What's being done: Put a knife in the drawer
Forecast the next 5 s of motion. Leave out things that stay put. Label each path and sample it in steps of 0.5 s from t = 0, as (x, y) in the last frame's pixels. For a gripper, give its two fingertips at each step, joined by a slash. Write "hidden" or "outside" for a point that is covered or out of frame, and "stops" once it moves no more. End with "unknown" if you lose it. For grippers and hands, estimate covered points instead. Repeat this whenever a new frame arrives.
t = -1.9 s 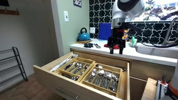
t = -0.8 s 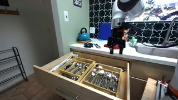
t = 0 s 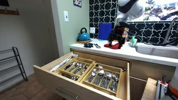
gripper: (119, 49)/(110, 47) (112, 42)/(105, 41) (111, 40)/(104, 40) (111, 40)/(104, 40) (110, 39)/(103, 39) (108, 39)/(101, 39) (107, 39)/(100, 39) (105, 41)/(99, 42) (104, 43)/(98, 44) (103, 45)/(98, 45) (103, 46)/(98, 46)

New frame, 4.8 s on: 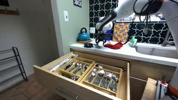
silver table knife: (98, 46) (98, 46) (99, 46) (99, 45) (98, 43) (95, 39) (89, 38) (81, 39) (77, 42) (76, 44) (73, 52)
gripper: (103, 45)/(98, 46) (103, 46)/(99, 47) (101, 47)/(100, 47) (102, 47)/(100, 47) (102, 44)/(100, 44) (99, 38)/(97, 39) (94, 38)/(93, 39) (88, 42)/(87, 42) (85, 43)/(84, 43) (81, 44)/(80, 44) (75, 51)/(74, 51)

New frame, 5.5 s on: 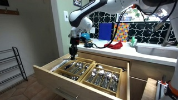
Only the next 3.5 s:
silver table knife: (70, 59) (69, 65) (69, 69) (70, 72) (70, 73) (69, 74) stops
gripper: (73, 60)/(72, 60) (73, 66)/(72, 66) (74, 70)/(72, 70) (75, 73)/(73, 73) (76, 73)/(74, 73) (75, 73)/(72, 73) (75, 69)/(68, 70) (75, 59)/(69, 60)

